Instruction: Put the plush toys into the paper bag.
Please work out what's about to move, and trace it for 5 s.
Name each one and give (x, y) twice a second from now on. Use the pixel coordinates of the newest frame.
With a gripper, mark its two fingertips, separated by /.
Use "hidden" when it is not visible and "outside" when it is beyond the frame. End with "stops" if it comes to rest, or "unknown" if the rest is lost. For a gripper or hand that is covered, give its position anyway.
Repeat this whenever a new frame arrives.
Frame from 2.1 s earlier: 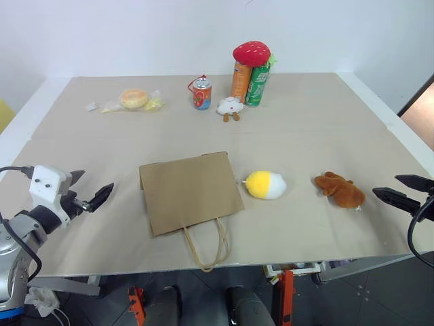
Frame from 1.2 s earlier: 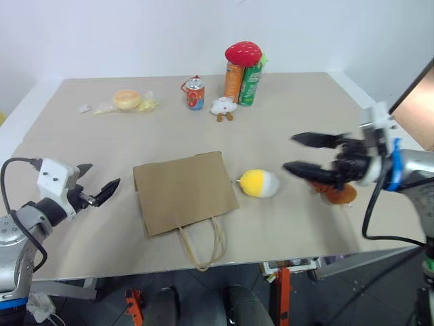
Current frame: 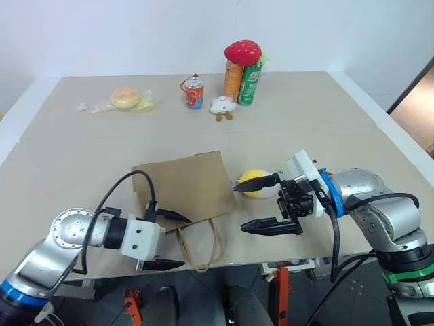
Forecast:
brown paper bag: (184, 194) (185, 183) (186, 170) (186, 164) (186, 163) (188, 158) (192, 153) (194, 154) (192, 152) stops
yellow and white plush toy: (259, 183) (258, 183) (256, 183) hidden hidden (256, 183) (256, 183) (256, 183) (255, 183) (252, 183) (231, 173)
left gripper: (192, 222)/(185, 263) (198, 193)/(195, 220) (199, 160)/(199, 171) (197, 134)/(200, 138) (196, 112)/(198, 115) (198, 85)/(202, 88) (206, 83)/(209, 87) (180, 112)/(183, 115) (183, 110)/(186, 113) (186, 109)/(190, 113) (188, 109)/(192, 112)
right gripper: (233, 189)/(240, 228) (229, 183)/(232, 212) (224, 177)/(223, 193) (203, 169)/(203, 174) (193, 173)/(192, 177) (193, 185)/(192, 189) (195, 179)/(193, 185) (208, 165)/(202, 177) (236, 170)/(230, 180) (254, 177)/(251, 183) (244, 161)/(239, 174)

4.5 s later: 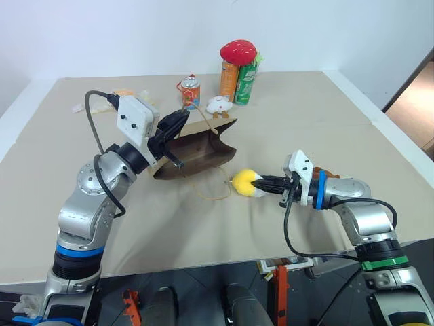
yellow and white plush toy: (252, 183) (231, 173) (209, 162) (192, 154) (193, 156) (193, 157) (191, 156) (189, 156) hidden hidden hidden
brown plush animal: (328, 185) (328, 185) (328, 185) (328, 185) (328, 185) (318, 177) (270, 158) (214, 153) (200, 156) (197, 164) (198, 160)
left gripper: (186, 109)/(190, 113) (188, 109)/(192, 112) (190, 109)/(194, 112) (192, 110)/(196, 113) (194, 114)/(197, 117) (197, 112)/(200, 115) (195, 111)/(199, 113) (198, 109)/(201, 112) (200, 110)/(203, 114) (197, 110)/(200, 113) (192, 107)/(196, 110)
right gripper: (254, 177)/(251, 183) (244, 161)/(239, 174) (233, 144)/(226, 166) (245, 134)/(234, 161) (329, 156)/(308, 170) (322, 172)/(316, 180) (278, 154)/(274, 162) (221, 147)/(219, 155) (201, 136)/(197, 149) (219, 142)/(211, 161) (244, 143)/(234, 161)

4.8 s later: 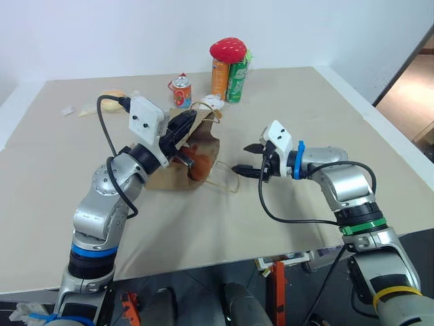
brown paper bag: (183, 152) (192, 149) (202, 145) (206, 148) (208, 150) (209, 149) (209, 149) (209, 149) (209, 149) (211, 150) (212, 151)
brown plush animal: (195, 163) (202, 155) (209, 148) (207, 151) (206, 152) (207, 151) stops
left gripper: (194, 109)/(197, 113) (189, 102)/(193, 106) (185, 95)/(188, 99) (188, 99)/(192, 102) (188, 106)/(195, 111) (177, 114)/(196, 127) (162, 130)/(186, 151) (175, 138)/(198, 160) (186, 144)/(207, 167) (192, 148)/(203, 159) (195, 151)/(199, 153)
right gripper: (243, 148)/(231, 168) (246, 135)/(238, 149) (248, 121)/(245, 129) (244, 119)/(243, 124) (247, 109)/(239, 123) (263, 104)/(252, 119) (270, 143)/(267, 148) (234, 153)/(232, 157) (205, 160)/(204, 164) (205, 160)/(203, 164) (210, 158)/(209, 162)

